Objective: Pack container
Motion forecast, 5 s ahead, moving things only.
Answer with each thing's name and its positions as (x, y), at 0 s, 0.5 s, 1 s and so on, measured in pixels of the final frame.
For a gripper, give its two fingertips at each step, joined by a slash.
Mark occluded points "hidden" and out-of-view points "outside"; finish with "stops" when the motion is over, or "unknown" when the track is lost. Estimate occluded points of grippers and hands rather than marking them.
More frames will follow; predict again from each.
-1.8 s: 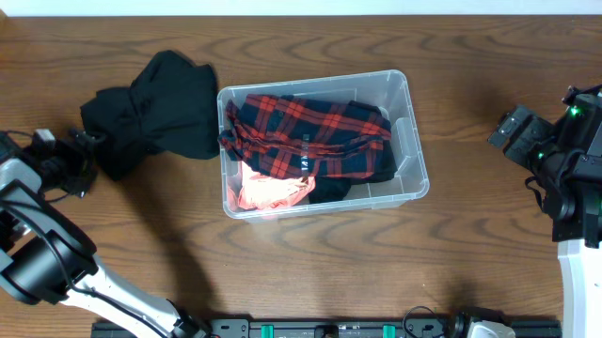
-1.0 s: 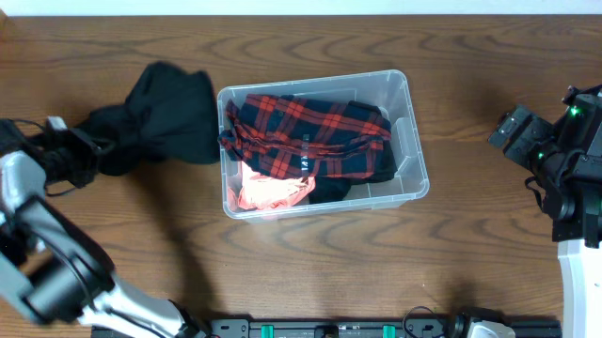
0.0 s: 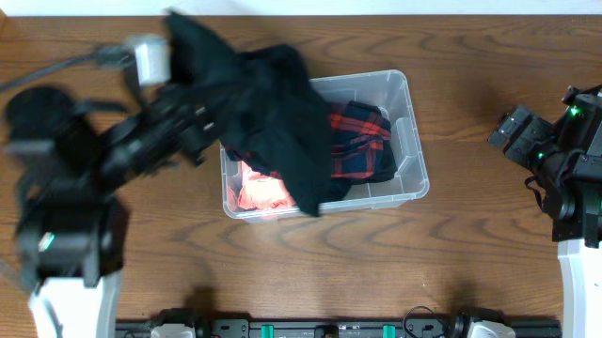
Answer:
black garment: (262, 111) (292, 123) (323, 136) (349, 146) (350, 146) (348, 146) stops
robot's left gripper: (237, 83)/(238, 83) (360, 74)/(361, 74) (352, 97)/(353, 97) (291, 159)/(302, 161) (275, 145)/(297, 150) (346, 167)/(359, 178) (365, 173)/(377, 183) (309, 127)/(336, 143) (278, 150)/(299, 158) (284, 134)/(307, 141) (326, 74)/(348, 83)

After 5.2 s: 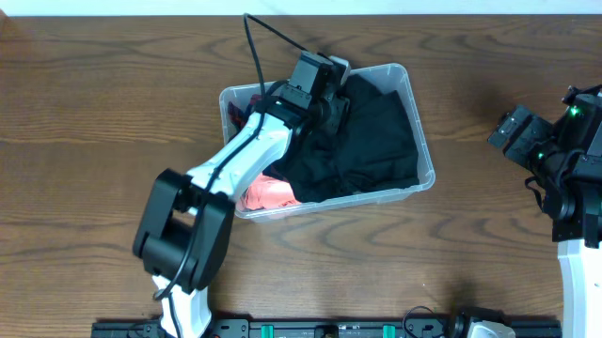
robot's left gripper: (328, 101)/(348, 108) (326, 105)/(347, 114) (301, 137)/(327, 147) (300, 156)/(323, 165) (253, 107)/(291, 117) (143, 132)/(206, 128) (138, 135)/(200, 130) stops

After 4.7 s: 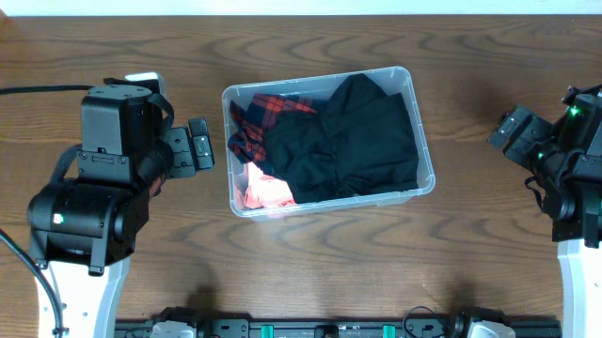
robot's left gripper: (138, 135)/(200, 130) (138, 135)/(200, 130) (138, 135)/(200, 130) (138, 136)/(200, 130) (138, 136)/(200, 130) (138, 136)/(200, 130) (138, 136)/(200, 130) (138, 136)/(200, 130) (137, 136)/(199, 131) (102, 167)/(170, 163) (151, 206)/(205, 207)
robot's right gripper: (505, 117)/(554, 146) (505, 117)/(554, 146) (511, 125)/(563, 154) (495, 173)/(546, 195) (476, 204)/(524, 222) (464, 211)/(510, 228) (455, 217)/(499, 234) stops

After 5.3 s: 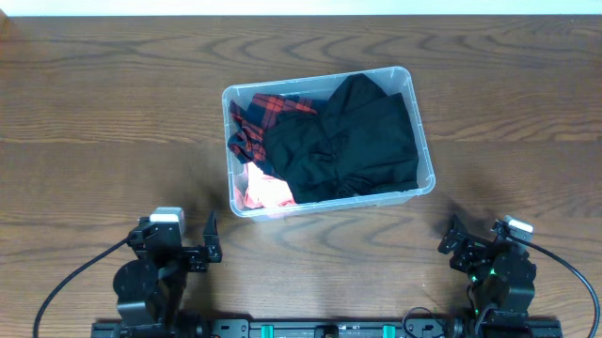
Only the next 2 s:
robot's left gripper: (161, 211)/(212, 212) (174, 209)/(221, 212) stops

